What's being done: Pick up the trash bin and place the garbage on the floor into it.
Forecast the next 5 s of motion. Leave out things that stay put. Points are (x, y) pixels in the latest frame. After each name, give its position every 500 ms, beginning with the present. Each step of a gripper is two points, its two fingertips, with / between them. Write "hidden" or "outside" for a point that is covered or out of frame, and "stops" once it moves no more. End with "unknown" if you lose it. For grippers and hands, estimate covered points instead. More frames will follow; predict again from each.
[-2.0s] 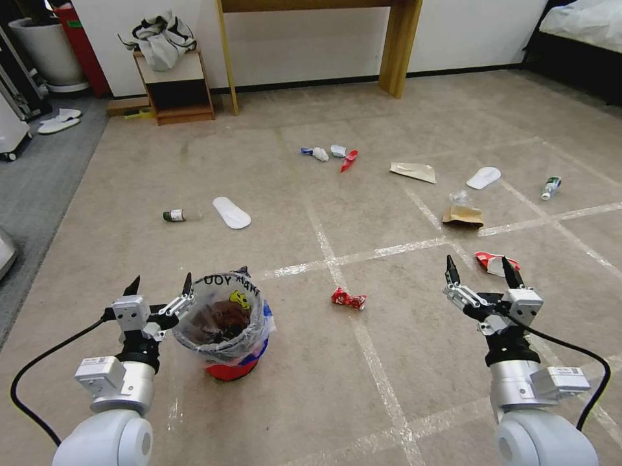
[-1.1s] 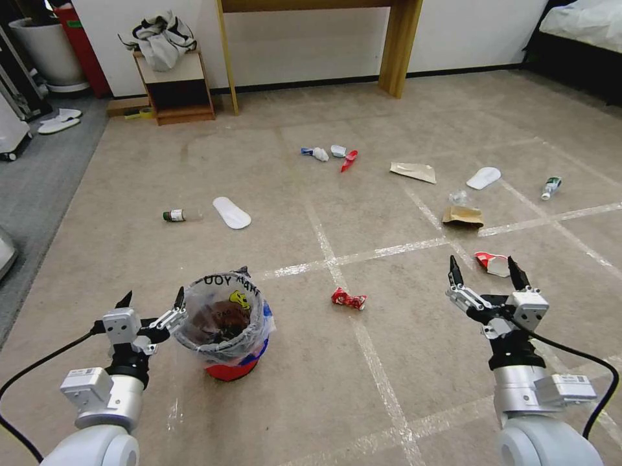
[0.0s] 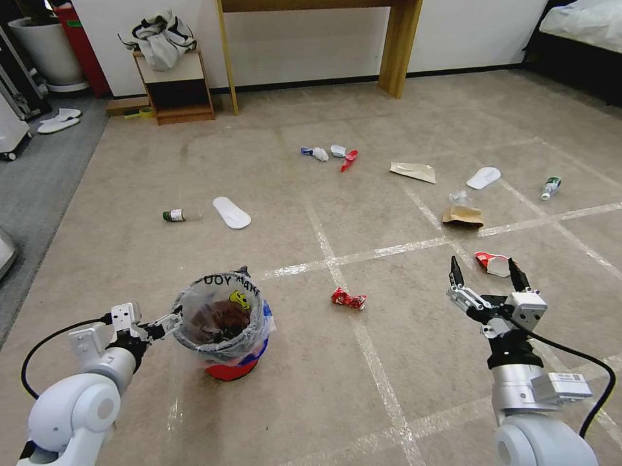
red trash bin with plastic liner: (224, 324) (224, 324) (224, 324) (224, 324) (224, 324) (225, 324) (227, 324) (227, 324) (227, 324) (218, 326) (207, 328)
robot's left gripper: (140, 319)/(181, 308) (135, 327)/(175, 315) (150, 324)/(188, 313) (158, 331)/(194, 319) (172, 329)/(201, 318) (186, 326)/(197, 321) (192, 328)/(193, 327) (193, 330)/(194, 329) (189, 327)/(189, 327) (191, 319)/(191, 318) (175, 323)/(176, 323)
robot's right gripper: (512, 262)/(455, 259) (508, 261)/(453, 256) (508, 259)/(453, 254) (506, 259)/(453, 254) (505, 259)/(452, 254) (505, 259)/(452, 254) (501, 260)/(449, 255) (501, 260)/(449, 256) (505, 260)/(452, 255) (516, 258)/(462, 252) (523, 256)/(469, 248)

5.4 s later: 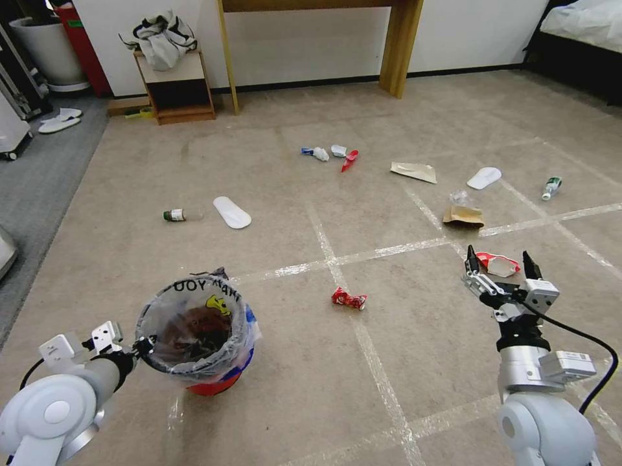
red trash bin with plastic liner: (197, 330) (195, 331) (193, 333) (192, 333) (193, 334) (194, 336) (190, 338) (181, 344) (173, 350) (170, 354) (169, 358)
crushed red soda can: (349, 299) (350, 309) (352, 318) (359, 365) (364, 398) (364, 405) stops
robot's left gripper: (154, 339)/(155, 339) (150, 341)/(150, 341) (149, 340)/(149, 339) (149, 340)/(150, 339) (150, 340)/(151, 340) (151, 342)/(152, 341) (149, 345)/(150, 344) (139, 350)/(140, 350) (128, 361)/(128, 361) (127, 364)/(128, 364) (126, 369)/(127, 369)
robot's right gripper: (527, 255)/(473, 247) (526, 252)/(471, 245) (522, 252)/(467, 246) (521, 252)/(467, 247) (523, 250)/(468, 245) (515, 251)/(461, 247) (472, 257)/(426, 259) (442, 293)/(405, 314) (426, 337)/(402, 368) (417, 377)/(394, 409) (404, 396)/(381, 427)

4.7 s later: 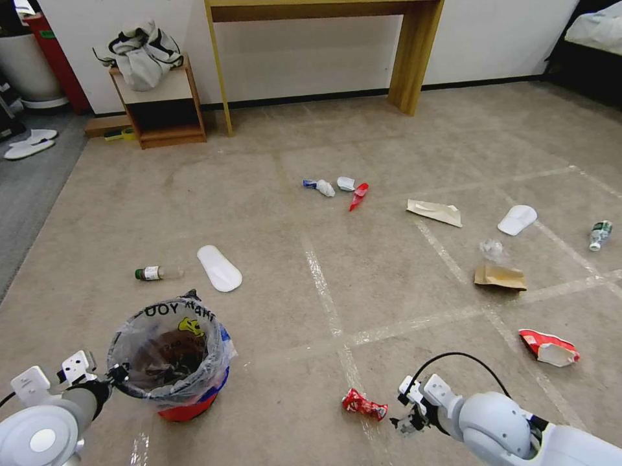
red trash bin with plastic liner: (170, 355) (169, 358) (170, 358) (173, 358) (176, 357) (179, 354) (191, 343) (216, 332) (235, 334) (231, 334) (228, 330)
crushed red soda can: (364, 405) (364, 405) (364, 405) (364, 405) (363, 404) (363, 385) (367, 332) (354, 271) (301, 226) (229, 250) (219, 281)
robot's left gripper: (127, 366)/(127, 366) (126, 370)/(126, 370) (127, 369)/(128, 369) (129, 368)/(130, 367) (133, 367)/(134, 366) (134, 367)/(135, 366) (145, 349)/(145, 349) (181, 330)/(181, 330) (193, 330)/(193, 329) (188, 327)/(189, 327) (185, 323)/(186, 323)
robot's right gripper: (413, 387)/(390, 419) (399, 398)/(376, 429) (393, 397)/(370, 425) (385, 398)/(367, 417) (384, 400)/(371, 414) (382, 397)/(373, 407) (392, 322)/(381, 329) (382, 259)/(369, 264) (309, 234)/(295, 239) (250, 258)/(236, 267) (247, 291)/(234, 301)

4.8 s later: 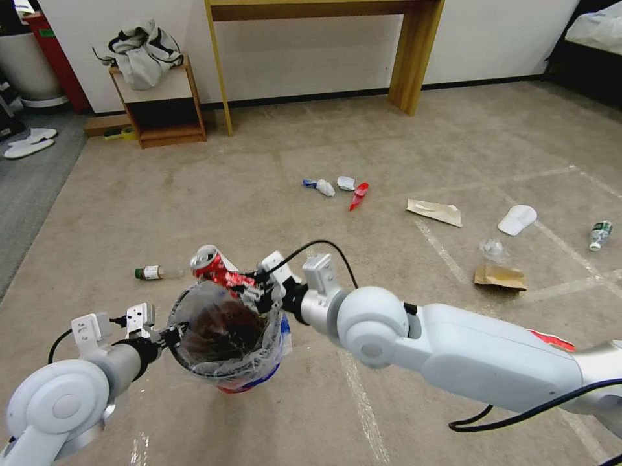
red trash bin with plastic liner: (228, 332) (227, 328) (227, 327) (227, 328) (224, 329) (221, 329) (215, 322) (206, 320) (202, 320) stops
crushed red soda can: (221, 271) (216, 297) (213, 306) (230, 332) (236, 340) (231, 340) (226, 333) (216, 330) (212, 329) (209, 330) (207, 330)
robot's left gripper: (186, 325)/(187, 324) (185, 322)/(186, 322) (186, 322)/(187, 322) (186, 322)/(186, 322) (183, 324)/(184, 324) (180, 325)/(181, 325) (172, 320)/(173, 320) (160, 320)/(161, 320) (154, 318)/(155, 318) stops
robot's right gripper: (248, 281)/(234, 291) (242, 300)/(229, 311) (239, 305)/(226, 316) (252, 295)/(221, 322) (247, 276)/(209, 306) (253, 202)/(208, 223) (393, 101)/(354, 106) (530, 96)/(479, 101) (589, 183)/(522, 184) (584, 213)/(516, 211) (559, 232)/(495, 230)

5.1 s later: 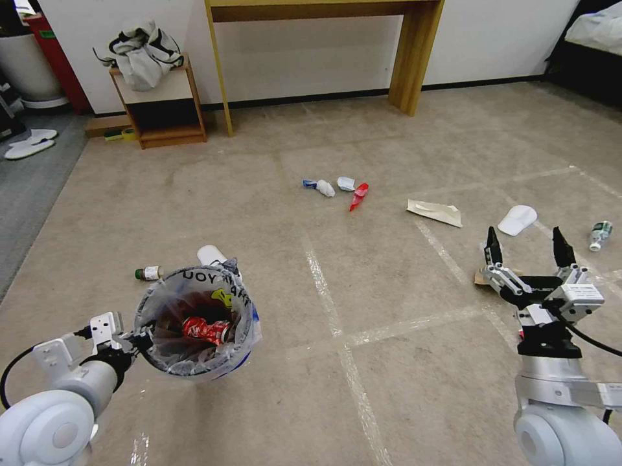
red trash bin with plastic liner: (197, 322) (191, 325) (191, 328) (189, 330) (183, 329) (181, 328) stops
crushed red soda can: (206, 330) (200, 333) (200, 336) (198, 339) (192, 338) (190, 337) stops
robot's left gripper: (153, 323)/(153, 323) (146, 326)/(147, 325) (146, 329)/(147, 329) (142, 332)/(143, 331) (137, 333)/(138, 332) (133, 333)/(134, 333) stops
robot's right gripper: (558, 232)/(493, 231) (557, 234)/(491, 233) (555, 235)/(489, 235) (549, 235)/(484, 236) (549, 238)/(483, 239) (548, 238)/(482, 239) (547, 239)/(480, 240) (546, 239)/(480, 240) (543, 240)/(478, 240) (541, 239)/(476, 239) (537, 237)/(473, 238)

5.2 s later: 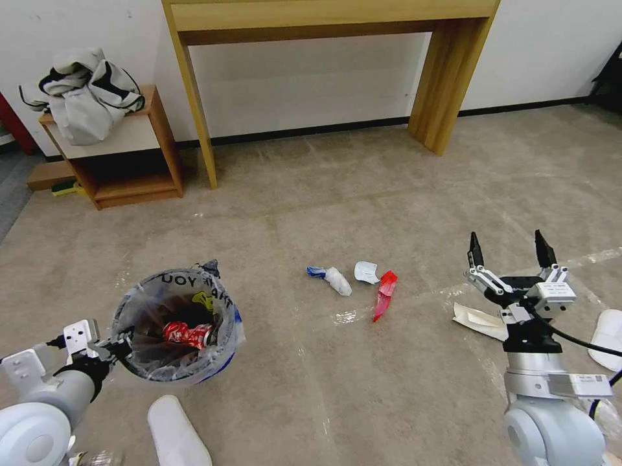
red trash bin with plastic liner: (177, 326) (175, 324) (175, 325) (175, 326) (174, 326) (174, 326) (173, 327) (171, 328) (166, 330) (162, 334) (157, 336)
crushed red soda can: (188, 335) (186, 333) (185, 334) (184, 334) (184, 335) (183, 335) (183, 336) (180, 338) (176, 340) (173, 344) (167, 347)
robot's left gripper: (131, 329)/(132, 329) (130, 329)/(130, 328) (130, 329)/(131, 329) (130, 330)/(130, 330) (128, 330)/(129, 330) (128, 331)/(129, 331) (127, 330)/(128, 330) (128, 334)/(129, 334) (120, 337)/(121, 337) (114, 344)/(115, 343) (114, 344)/(114, 344)
robot's right gripper: (540, 234)/(476, 235) (541, 232)/(477, 233) (545, 232)/(480, 233) (545, 233)/(480, 235) (543, 235)/(478, 236) (541, 234)/(476, 236) (534, 229)/(471, 232) (495, 255)/(446, 249) (455, 346)/(415, 337) (418, 369)/(383, 361) (417, 363)/(383, 355)

